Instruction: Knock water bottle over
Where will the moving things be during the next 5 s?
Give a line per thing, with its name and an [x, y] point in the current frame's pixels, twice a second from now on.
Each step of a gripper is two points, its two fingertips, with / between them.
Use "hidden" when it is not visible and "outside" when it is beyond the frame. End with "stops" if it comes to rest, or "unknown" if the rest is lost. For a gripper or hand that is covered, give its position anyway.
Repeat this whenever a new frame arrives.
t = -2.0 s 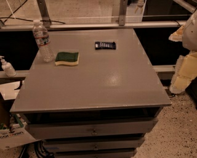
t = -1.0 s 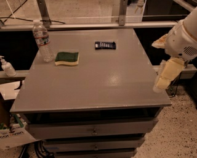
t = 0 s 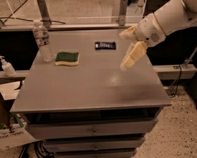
robot gripper: [123, 68]/[120, 35] [110, 60]/[109, 29] [102, 60]/[101, 28] [92, 61]/[95, 30] [74, 59]/[81, 32] [61, 58]/[70, 33] [49, 60]/[61, 36] [43, 56]/[56, 35] [40, 51]/[54, 31] [36, 48]/[49, 30] [35, 43]/[44, 33]

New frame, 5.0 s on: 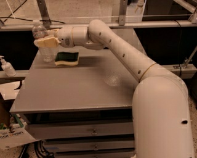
clear plastic water bottle: [42, 42] [46, 41] [54, 34] [66, 28] [79, 29] [91, 32] [97, 39] [96, 45] [94, 51] [92, 55] [91, 60]
robot gripper: [35, 43]/[44, 33] [41, 41]/[49, 32] [49, 33]/[56, 25] [61, 28]/[67, 20] [74, 30]/[79, 21] [86, 34]/[88, 24] [92, 42]/[93, 31] [91, 48]/[91, 37] [90, 55]/[88, 43] [89, 60]/[85, 48] [88, 65]/[84, 53]

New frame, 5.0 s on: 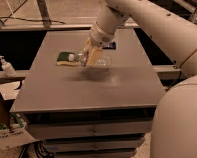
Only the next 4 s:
clear plastic water bottle: [91, 60] [91, 63] [93, 67] stops
robot gripper: [88, 65]/[84, 53] [89, 69]/[82, 52] [95, 76]/[78, 47] [97, 77]/[81, 47] [99, 77]/[86, 47] [103, 75]/[97, 45] [109, 70]/[109, 44] [119, 65]/[122, 40] [132, 60]/[137, 36]

